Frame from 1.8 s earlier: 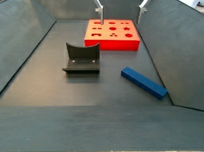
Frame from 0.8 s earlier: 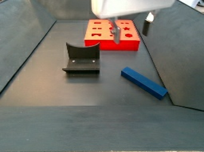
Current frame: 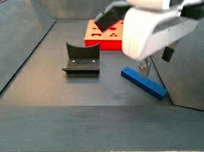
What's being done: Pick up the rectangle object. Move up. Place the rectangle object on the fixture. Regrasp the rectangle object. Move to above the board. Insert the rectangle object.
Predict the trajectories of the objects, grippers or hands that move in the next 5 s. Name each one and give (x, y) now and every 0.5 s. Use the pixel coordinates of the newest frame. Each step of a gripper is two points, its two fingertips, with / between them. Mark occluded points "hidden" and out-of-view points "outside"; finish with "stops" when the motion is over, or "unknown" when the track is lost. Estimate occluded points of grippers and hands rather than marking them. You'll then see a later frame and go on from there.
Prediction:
gripper: (145, 74)/(164, 61) (146, 84)/(163, 71) (143, 88)/(160, 77) (146, 91)/(164, 80) (149, 95)/(167, 85) (148, 96)/(167, 86) (141, 94)/(160, 85) (142, 96)/(161, 85) (143, 96)/(161, 86) (143, 97)/(163, 87) (144, 98)/(162, 87)

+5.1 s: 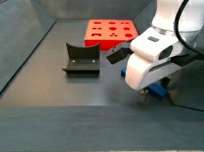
blue rectangular block: (144, 83) (144, 83) (143, 83) (143, 83) (143, 84) (144, 82) (146, 75) (148, 68) (151, 60) (155, 49) (156, 38)
gripper: (144, 98)/(162, 87) (142, 97)/(162, 87) (144, 98)/(161, 86) (149, 94)/(157, 88) (148, 94)/(156, 89) (149, 93)/(157, 88) (152, 86)/(161, 81) (154, 79)/(163, 74) (157, 72)/(166, 67) (161, 62)/(171, 58) (167, 48)/(178, 44)

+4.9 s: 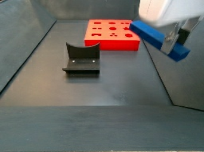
blue rectangular block: (159, 41) (145, 28) (131, 23) (118, 20) (109, 16) (101, 13) (94, 13) (86, 12) (83, 17) (84, 31) (83, 40)
gripper: (166, 52)/(176, 48) (147, 36)/(159, 34) (126, 26)/(138, 26) (113, 25)/(124, 25) (102, 22)/(114, 22) (96, 20)/(109, 20) (88, 19)/(101, 19) (79, 19)/(92, 19) (76, 26)/(89, 26) (78, 44)/(89, 44) (78, 59)/(88, 59)

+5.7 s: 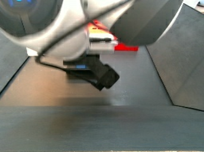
gripper: (69, 52)/(92, 52) (65, 36)/(92, 36) (62, 13)/(89, 12) outside outside outside outside outside outside (70, 13)/(95, 10) (72, 32)/(95, 29)

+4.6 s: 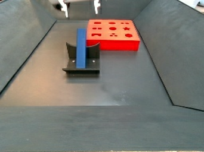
blue rectangular block: (81, 48) (81, 48) (84, 48) (81, 31) (78, 14) (76, 4) hidden hidden hidden hidden hidden
gripper: (70, 18)/(95, 15) (72, 35)/(95, 32) (79, 43)/(89, 42) (76, 27)/(86, 26) (72, 6)/(84, 7) outside outside outside outside outside outside

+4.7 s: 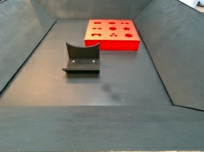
blue rectangular block: hidden hidden (99, 3) (98, 5) (98, 7) (98, 7) stops

